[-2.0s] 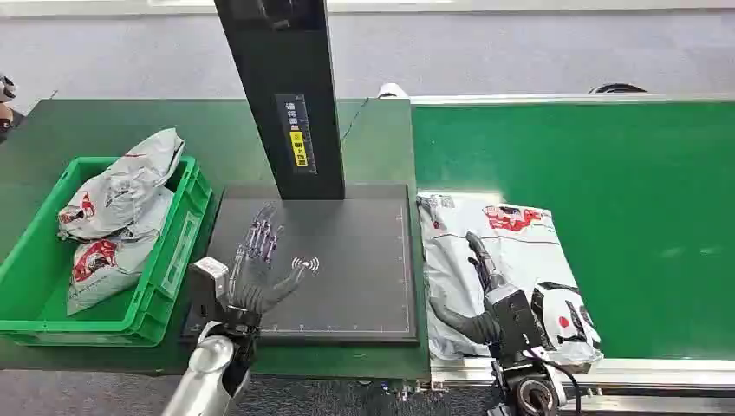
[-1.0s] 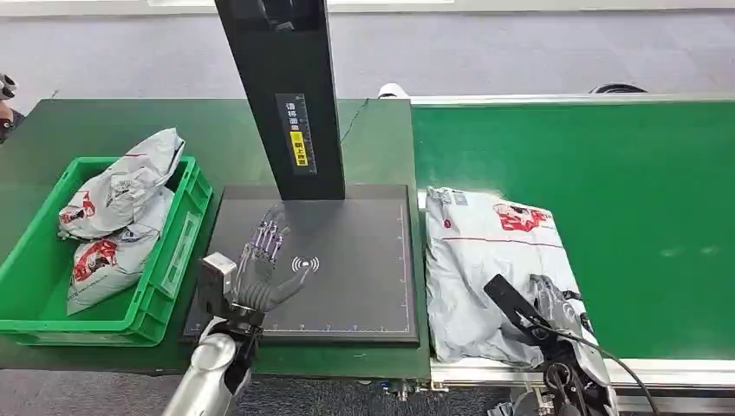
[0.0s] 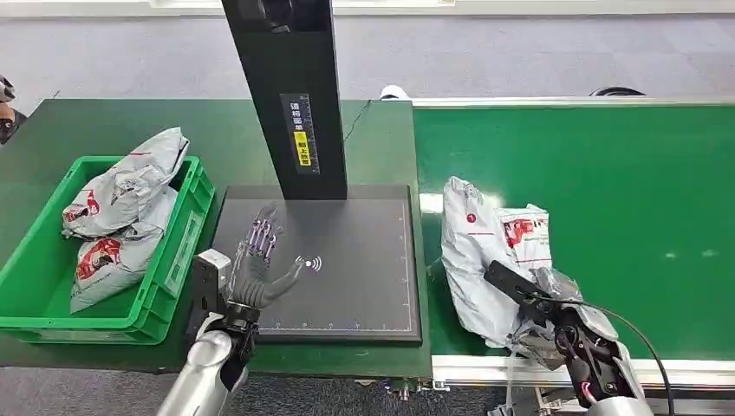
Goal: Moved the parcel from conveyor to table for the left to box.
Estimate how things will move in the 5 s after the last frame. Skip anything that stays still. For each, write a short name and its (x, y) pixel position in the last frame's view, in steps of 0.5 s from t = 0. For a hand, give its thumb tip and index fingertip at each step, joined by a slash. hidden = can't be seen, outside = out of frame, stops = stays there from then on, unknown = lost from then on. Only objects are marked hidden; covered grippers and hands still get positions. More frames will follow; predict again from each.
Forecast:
white plastic parcel with red print and black tape: (506, 274) (504, 274) (554, 235) (604, 196) (597, 167) (486, 162) (332, 188) (328, 192) (331, 217) (349, 308) (340, 299)
left robot hand: (302, 259)/(273, 206) (302, 260)/(274, 205) (286, 256)/(255, 205) (269, 252)/(237, 205) (254, 247)/(217, 202) (243, 242)/(201, 196) (238, 240)/(196, 193) (237, 239)/(194, 193) (239, 238)/(197, 192) (249, 234)/(210, 187) (248, 235)/(207, 188)
right robot hand: (517, 296)/(532, 272) (514, 298)/(529, 274) (553, 276)/(578, 256) (591, 254)/(626, 238) (586, 236)/(619, 216) (506, 221)/(519, 189) (405, 209)/(396, 172) (401, 212)/(389, 176) (397, 226)/(385, 194) (384, 276)/(373, 256) (379, 276)/(366, 252)

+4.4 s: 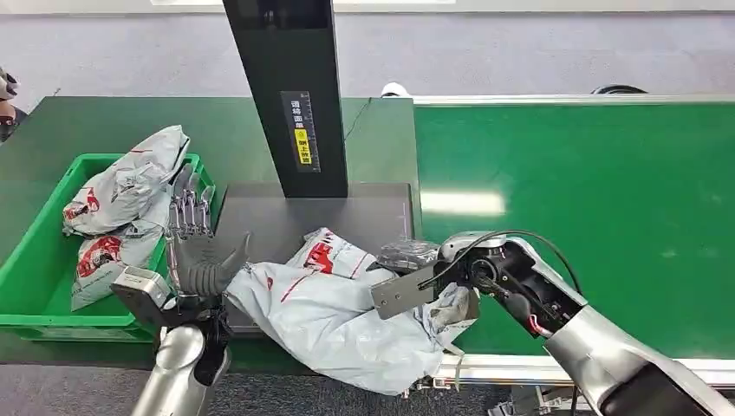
white plastic parcel with red print and black tape: (350, 310) (342, 301) (333, 291) (325, 282) (322, 279) (322, 281) (324, 286) stops
left robot hand: (249, 233)/(210, 186) (248, 234)/(208, 188) (247, 236)/(206, 190) (246, 237)/(203, 192) (246, 237)/(203, 191) (248, 238)/(205, 192) (253, 241)/(214, 195) (305, 282)/(276, 200) (311, 285)/(283, 200) (323, 272)/(309, 203) (335, 263)/(332, 210)
right robot hand: (385, 276)/(374, 256) (380, 276)/(367, 253) (375, 276)/(360, 249) (370, 276)/(353, 246) (365, 257)/(358, 203) (367, 238)/(371, 161) (408, 229)/(395, 156) (491, 216)/(541, 156) (518, 213)/(583, 163) (491, 246)/(546, 207) (471, 275)/(516, 245)

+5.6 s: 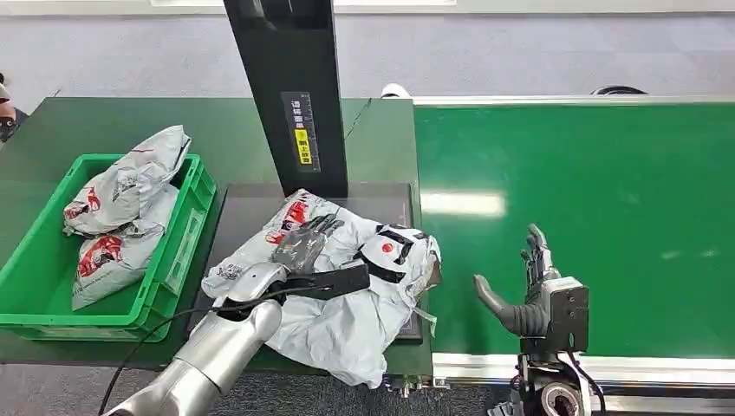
white plastic parcel with red print and black tape: (327, 285) (332, 287) (320, 274) (257, 238) (164, 208) (98, 185) (85, 200) (72, 215) (72, 227) (76, 237) (81, 238)
left robot hand: (335, 264)/(341, 221) (332, 262)/(332, 238) (311, 250)/(313, 225) (229, 230)/(215, 196) (126, 218)/(94, 183) (59, 198)/(15, 171) (44, 213)/(8, 191) (28, 227)/(1, 212) (31, 235)/(7, 221) (38, 242)/(15, 227) (34, 240)/(14, 231)
right robot hand: (478, 277)/(524, 253) (481, 283)/(527, 259) (486, 289)/(532, 263) (493, 293)/(539, 268) (497, 298)/(543, 274) (497, 304)/(544, 280) (495, 304)/(543, 280) (493, 303)/(541, 279) (492, 301)/(540, 276) (491, 298)/(538, 273) (487, 296)/(533, 269)

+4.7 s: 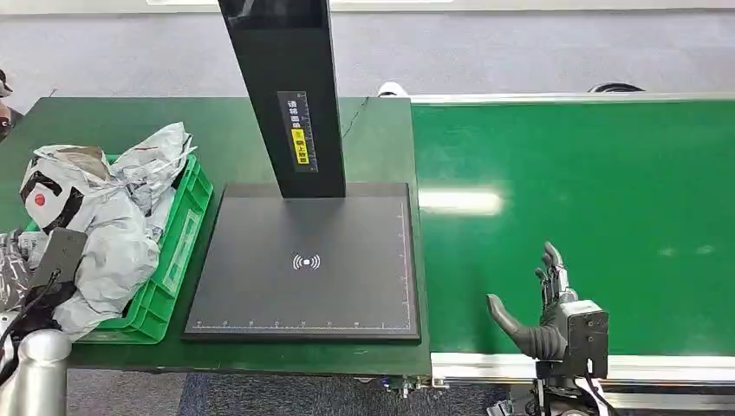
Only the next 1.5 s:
white plastic parcel with red print and black tape: (78, 241) (82, 236) (86, 231) (90, 228)
left robot hand: (41, 245)/(18, 230) (30, 237)/(12, 232) (18, 228)/(5, 234) (9, 222)/(0, 236)
right robot hand: (490, 296)/(537, 271) (485, 296)/(530, 268) (479, 295)/(524, 265) (474, 294)/(518, 263)

